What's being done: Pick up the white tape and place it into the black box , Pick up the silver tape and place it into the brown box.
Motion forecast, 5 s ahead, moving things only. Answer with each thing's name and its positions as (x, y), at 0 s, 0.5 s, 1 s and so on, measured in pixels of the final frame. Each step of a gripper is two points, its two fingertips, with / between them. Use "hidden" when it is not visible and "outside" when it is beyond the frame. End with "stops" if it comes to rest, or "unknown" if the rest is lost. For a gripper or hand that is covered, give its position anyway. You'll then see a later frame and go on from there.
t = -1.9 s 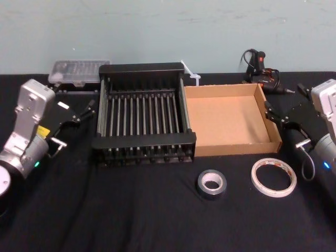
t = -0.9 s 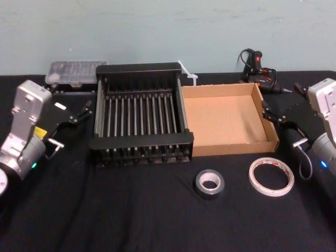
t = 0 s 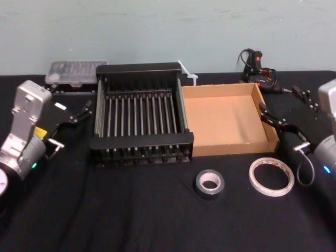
robot's right gripper: (264, 104)/(295, 90) (269, 123)/(299, 111) (278, 145)/(308, 131) (277, 161)/(305, 149) (275, 169)/(302, 157) (275, 172)/(302, 160) (275, 174)/(301, 163) (275, 174)/(301, 163) (280, 171)/(296, 165) (288, 169)/(291, 168) (288, 169)/(291, 168)

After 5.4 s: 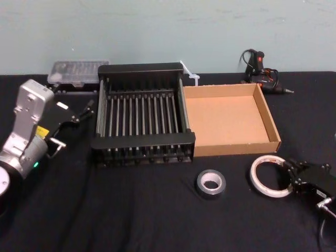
white tape roll: (272, 176) (268, 163) (265, 150) (258, 137) (245, 125) (225, 112) (205, 100) (189, 92) (178, 91) (167, 90) (156, 90)
robot's right gripper: (286, 164)/(289, 162) (284, 150)/(287, 148) (281, 136)/(284, 134) (276, 125)/(279, 124) (262, 113)/(265, 111) (240, 98)/(243, 96) (221, 87)/(224, 85) (205, 78)/(208, 76) (191, 77)/(194, 75) (176, 75)/(179, 73) (166, 75)/(168, 74)

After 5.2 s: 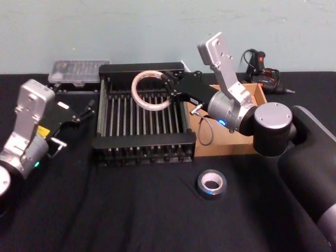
white tape roll: (152, 90) (152, 96) (151, 119) stops
robot's right gripper: (163, 76)/(166, 74) (164, 76)/(166, 74) (158, 78)/(170, 70) (154, 82)/(177, 67) (168, 81)/(193, 66) (183, 91)/(210, 76) (199, 109)/(227, 92) (211, 126)/(238, 107) (210, 150)/(236, 132) (211, 170)/(235, 151) (212, 180)/(236, 161)

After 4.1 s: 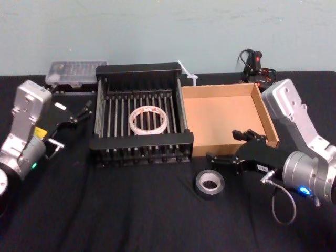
silver tape roll: (211, 184) (211, 184) (211, 184) (211, 184) (211, 184) (211, 184) (213, 184) (216, 183) (215, 180) (213, 175) (213, 164)
robot's right gripper: (210, 154)/(235, 135) (212, 174)/(236, 154) (212, 180)/(236, 162) (210, 182)/(233, 164) (209, 181)/(232, 163) (210, 180)/(231, 164) (215, 176)/(227, 168) (220, 173)/(224, 170) (219, 173)/(223, 169) (215, 165)/(219, 162) (216, 154)/(220, 150)

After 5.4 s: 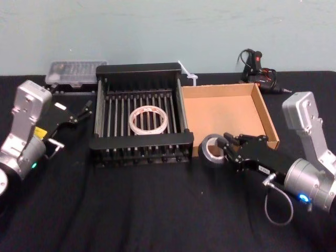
silver tape roll: (214, 151) (219, 126) (224, 112) (225, 111) (226, 109) (227, 108) (226, 117) (227, 121) stops
robot's right gripper: (222, 140)/(226, 137) (229, 117)/(234, 115) (234, 104)/(239, 102) (236, 101)/(241, 99) (236, 101)/(240, 100) (236, 101)/(240, 100) (229, 102)/(245, 97) (224, 103)/(250, 96) (222, 102)/(249, 94) (224, 99)/(252, 91) (223, 106)/(252, 98)

